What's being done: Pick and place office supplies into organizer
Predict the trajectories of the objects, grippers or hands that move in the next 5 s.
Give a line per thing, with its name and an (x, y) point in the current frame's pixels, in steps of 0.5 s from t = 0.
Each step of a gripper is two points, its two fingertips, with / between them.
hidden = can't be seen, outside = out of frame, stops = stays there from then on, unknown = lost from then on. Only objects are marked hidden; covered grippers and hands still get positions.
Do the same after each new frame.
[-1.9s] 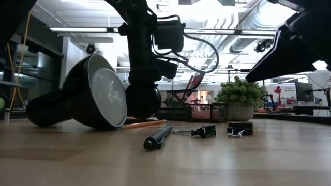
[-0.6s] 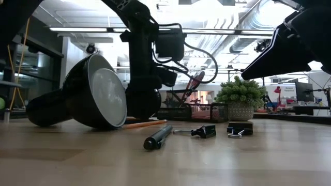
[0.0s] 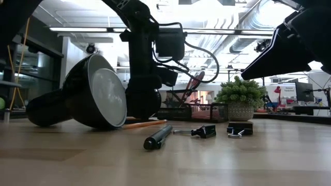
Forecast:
black pen: (141, 120) (148, 108) (155, 96) (168, 79) (185, 58) (194, 56) (186, 65) (182, 77) (182, 87) (181, 95) (181, 100)
robot's left gripper: (145, 123)/(146, 124) (145, 122)/(145, 123) (160, 104)/(160, 104) (187, 79)/(187, 79) (193, 47)/(193, 46) (201, 42)/(202, 42) (188, 56)/(188, 56) (185, 63)/(186, 62) (186, 76)/(187, 75) (185, 80)/(186, 79) (184, 75)/(186, 72)
robot's right gripper: (243, 75)/(244, 72) (243, 75)/(244, 72) (243, 75)/(244, 72) (244, 76)/(245, 73) (243, 75)/(245, 72) (242, 74)/(244, 71) (242, 73)/(243, 71) (239, 70)/(241, 68) stops

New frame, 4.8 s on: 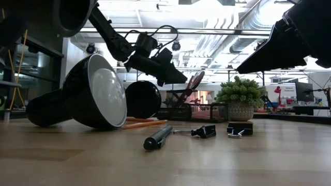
robot's left gripper: (185, 81)/(186, 79) (173, 60)/(174, 56) (156, 69)/(157, 66) (146, 77)/(145, 73) (162, 69)/(164, 64) (162, 94)/(169, 92) (163, 95)/(171, 94) (164, 97)/(174, 96) (158, 116)/(167, 116) (161, 118)/(171, 119) (161, 119)/(171, 120)
robot's right gripper: (239, 69)/(240, 67) (238, 69)/(240, 66) (232, 72)/(235, 69) (228, 69)/(231, 66) (234, 86)/(237, 82) (231, 75)/(234, 72) (229, 75)/(231, 73) (228, 75)/(230, 74) (226, 72)/(228, 71) stops

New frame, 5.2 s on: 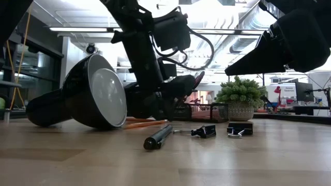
orange pencil: (145, 124) (145, 125) (149, 122) (157, 121) (165, 119) (173, 117) stops
robot's left gripper: (161, 121)/(171, 122) (164, 123)/(169, 124) (173, 119)/(173, 119) (188, 97)/(188, 97) (195, 66)/(195, 66) (183, 81)/(184, 81) (180, 94)/(186, 93) (178, 105)/(191, 105) (175, 117)/(189, 118) (178, 116)/(189, 118) (182, 116)/(189, 117)
robot's right gripper: (226, 72)/(228, 71) (227, 72)/(228, 71) (227, 73)/(228, 72) (232, 71)/(233, 70) (237, 77)/(237, 75) (240, 80)/(241, 78) (239, 79)/(240, 76) stops

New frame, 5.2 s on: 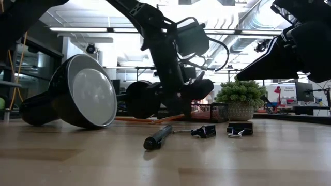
orange pencil: (173, 117) (174, 117) (175, 117) (179, 101) (183, 84) (187, 71) (188, 69) (187, 69) (187, 68) (189, 65) (188, 58)
robot's left gripper: (182, 117)/(188, 118) (184, 117)/(186, 117) (187, 116)/(187, 117) (190, 87)/(190, 87) (193, 50)/(194, 50) (192, 61)/(192, 61) (192, 57)/(192, 57) stops
robot's right gripper: (238, 77)/(239, 75) (238, 77)/(239, 75) (238, 77)/(239, 75) (238, 77)/(239, 75) (239, 78)/(240, 75) (238, 74)/(240, 71) (232, 63)/(236, 62) (222, 67)/(228, 68) (228, 80)/(231, 81) (226, 83)/(227, 83) (225, 85)/(226, 85)

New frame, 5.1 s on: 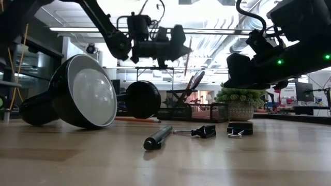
orange pencil: (188, 57) (188, 59) (189, 58) (190, 55) (191, 53) (190, 55) (190, 57) (192, 59) (189, 65) (185, 72) (180, 88)
robot's left gripper: (191, 51)/(191, 50) (191, 52)/(191, 52) (193, 51)/(194, 51) (195, 46)/(196, 46) (196, 44)/(196, 44) (196, 44)/(196, 44) (195, 46)/(196, 46) (193, 53)/(194, 52) (189, 61)/(193, 58) (184, 59)/(189, 57) (180, 52)/(184, 50)
robot's right gripper: (225, 85)/(226, 85) (220, 60)/(222, 60) (209, 34)/(212, 36) (206, 31)/(208, 34) (195, 33)/(197, 36) (193, 35)/(194, 37) (193, 36)/(193, 36) (194, 39)/(194, 40) (194, 40)/(195, 40) (186, 51)/(187, 52) (179, 68)/(180, 69)

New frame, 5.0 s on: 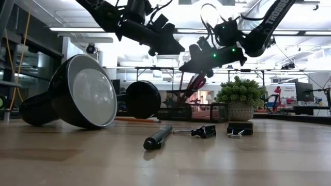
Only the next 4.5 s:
orange pencil: (180, 88) (180, 95) (184, 96) (184, 96) (184, 96) hidden hidden hidden hidden hidden
robot's left gripper: (180, 52)/(184, 50) (180, 52)/(184, 49) (178, 55)/(182, 53) (172, 50)/(176, 49) (159, 40)/(162, 37) (153, 42)/(157, 39) (152, 44)/(156, 42) stops
robot's right gripper: (179, 68)/(180, 69) (178, 74)/(180, 76) (184, 55)/(186, 58) (196, 50)/(197, 53) (188, 62)/(191, 65) (176, 94)/(180, 95) (159, 108)/(165, 107) (156, 116)/(163, 116) (157, 119)/(163, 118) (156, 119)/(163, 119)

